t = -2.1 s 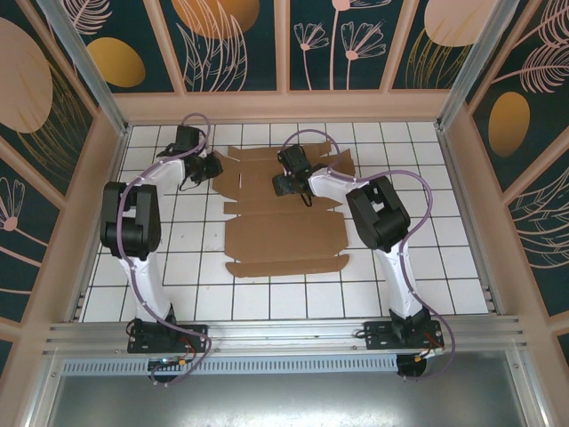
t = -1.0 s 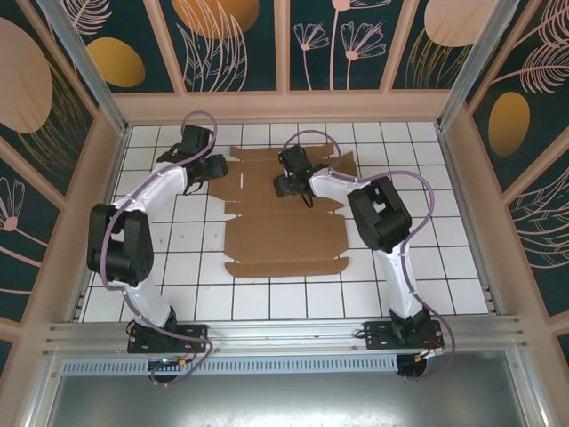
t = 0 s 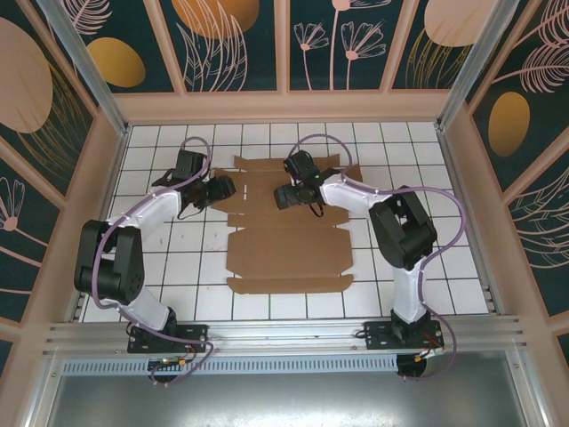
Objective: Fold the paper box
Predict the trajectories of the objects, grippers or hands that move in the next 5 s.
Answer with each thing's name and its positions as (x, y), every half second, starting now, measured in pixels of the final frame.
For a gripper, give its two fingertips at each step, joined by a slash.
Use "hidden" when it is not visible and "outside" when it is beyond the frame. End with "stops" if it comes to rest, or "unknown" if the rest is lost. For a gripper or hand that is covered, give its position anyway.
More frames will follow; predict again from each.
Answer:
brown cardboard box blank: (288, 225) (288, 224) (289, 222) (289, 221) (290, 220) (289, 220) (287, 221) (288, 220) (283, 214) (274, 206) (273, 206)
robot's left gripper: (214, 196)/(231, 189) (217, 206)/(237, 197) (222, 218)/(241, 209) (228, 220)/(245, 211) (234, 213)/(249, 202) (249, 216)/(263, 205) (241, 157)/(248, 154) (266, 205)/(267, 205) (270, 189)/(270, 189) (277, 182)/(277, 182) (253, 178)/(253, 177)
robot's right gripper: (283, 199)/(309, 191) (284, 216)/(309, 208) (283, 213)/(307, 205) (283, 210)/(306, 203) (283, 209)/(306, 202) (284, 208)/(306, 202) (298, 184)/(312, 183) (309, 188)/(309, 188) (318, 198)/(318, 198) (298, 225)/(303, 225) (324, 180)/(343, 183)

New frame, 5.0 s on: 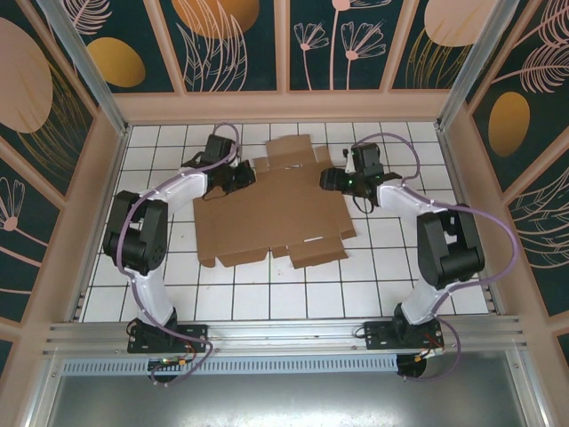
robot's left gripper: (253, 179)/(253, 179) (253, 201)/(253, 201) (253, 201)/(253, 201) (253, 200)/(254, 200) (257, 200)/(257, 200) (267, 208)/(267, 208) (265, 208)/(265, 208) (264, 208)/(264, 208) (264, 208)/(264, 208) (263, 207)/(263, 207) (259, 184)/(263, 181)
robot's right gripper: (324, 180)/(344, 183) (330, 190)/(346, 193) (326, 192)/(333, 195) (324, 194)/(330, 197) (326, 189)/(332, 189) (324, 169)/(330, 168) (335, 193)/(345, 192) (338, 202)/(353, 203) (341, 200)/(352, 203) (343, 206)/(346, 206) (336, 181)/(336, 181)

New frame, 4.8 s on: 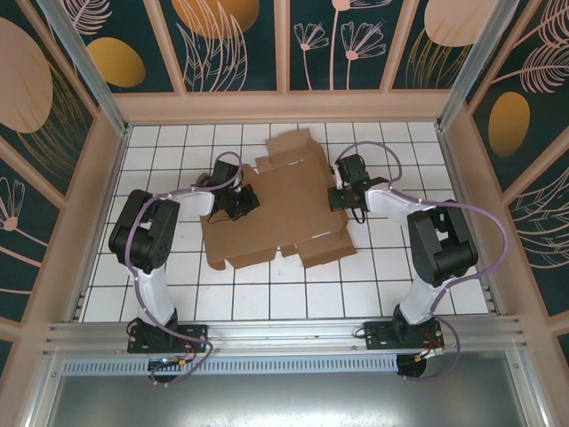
brown cardboard box blank: (275, 203) (271, 197) (273, 200) (273, 202) (273, 204) (276, 203) (268, 203) (273, 195) (271, 195) stops
robot's left gripper: (257, 205)/(258, 205) (270, 148)/(280, 139) (287, 149)/(297, 139) (290, 140)/(298, 131) (291, 143)/(296, 137) (291, 145)/(291, 145) (268, 144)/(268, 144) (254, 140)/(254, 140) (239, 148)/(239, 148) (244, 150)/(244, 150) (239, 151)/(239, 151)
robot's right gripper: (338, 198)/(338, 198) (327, 171)/(328, 171) (324, 169)/(324, 169) (321, 170)/(321, 170) (318, 168)/(318, 168) (315, 168)/(322, 161) (287, 168)/(290, 166) (276, 237)/(276, 237) (293, 226)/(293, 226) (306, 222)/(306, 222) (321, 209)/(322, 209)

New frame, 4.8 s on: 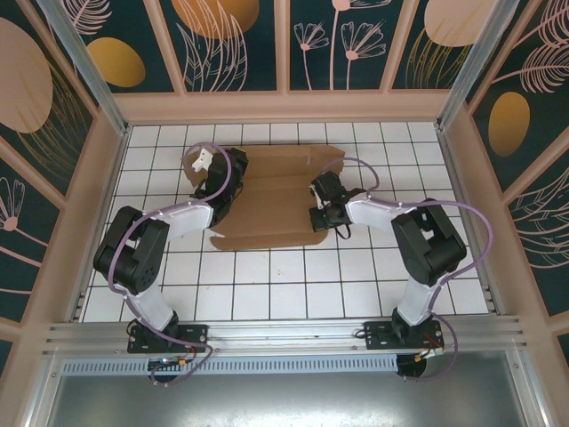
robot's right gripper: (320, 221)/(320, 221) (321, 165)/(330, 166) (310, 140)/(322, 147) (302, 144)/(312, 153) (300, 148)/(306, 154) (321, 166)/(326, 168) (329, 177)/(329, 177) (339, 182)/(339, 182) (326, 194)/(326, 194) (323, 171)/(324, 171) (325, 180)/(325, 180)

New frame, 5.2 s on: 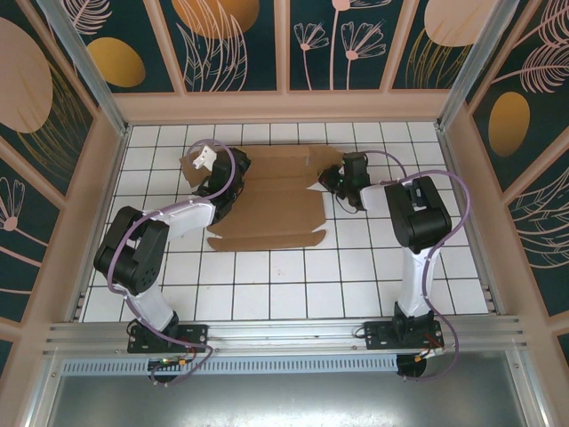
brown cardboard box blank: (266, 195) (265, 195) (265, 195) (266, 195) (265, 194) (261, 193) (257, 191) (256, 198) (255, 206) stops
robot's left gripper: (238, 153)/(238, 153) (238, 153)/(238, 153) (237, 153)/(237, 153) (237, 153)/(237, 153) (239, 151)/(239, 151) (240, 147)/(240, 147) (241, 136)/(241, 135) (244, 144)/(244, 144) (241, 152)/(241, 152) (238, 155)/(238, 154) (237, 158)/(237, 158)
robot's right gripper: (321, 177)/(321, 177) (305, 180)/(305, 181) (317, 178)/(319, 179) (355, 144)/(359, 145) (330, 163)/(336, 160) (316, 171)/(324, 165) (324, 158)/(332, 153) (314, 185)/(324, 179) (309, 187)/(322, 177) (299, 198)/(320, 179) (299, 187)/(314, 175)

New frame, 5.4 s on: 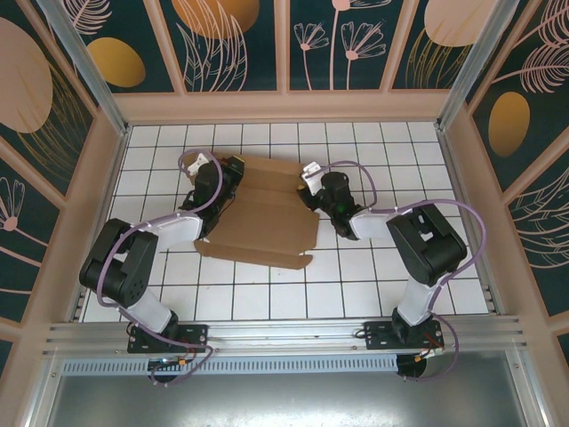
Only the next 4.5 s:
brown cardboard box blank: (254, 209) (258, 207) (260, 203) (260, 202) (260, 204) (261, 206) (262, 207) (262, 208) (263, 209) (269, 212)
robot's left gripper: (239, 160)/(239, 160) (237, 163)/(237, 162) (237, 162)/(237, 161) (237, 162)/(237, 162) (238, 163)/(238, 163) (240, 166)/(241, 165) (240, 167)/(240, 167) (240, 170)/(240, 170) (239, 170)/(240, 170) (239, 177)/(241, 168)
robot's right gripper: (302, 185)/(313, 178) (306, 175)/(312, 172) (308, 164)/(310, 163) (309, 162)/(311, 162) (308, 164)/(311, 164) (296, 178)/(319, 172) (307, 188)/(330, 179) (307, 169)/(321, 162) (305, 175)/(318, 170) (313, 174)/(315, 173)

